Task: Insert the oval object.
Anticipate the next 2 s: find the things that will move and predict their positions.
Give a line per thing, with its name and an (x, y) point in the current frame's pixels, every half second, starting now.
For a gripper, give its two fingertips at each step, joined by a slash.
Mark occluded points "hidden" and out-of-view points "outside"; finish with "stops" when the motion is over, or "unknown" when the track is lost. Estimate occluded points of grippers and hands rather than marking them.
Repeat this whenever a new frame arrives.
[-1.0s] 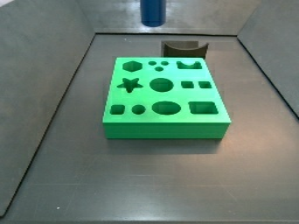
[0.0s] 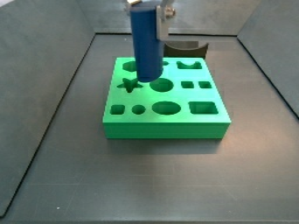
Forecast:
blue oval peg: (147, 42) (162, 53) (173, 56) (170, 72) (168, 86)
robot gripper: (163, 38)/(135, 33) (178, 52)/(152, 44) (186, 58)/(166, 47) (179, 75)/(168, 63) (174, 89)/(169, 75)

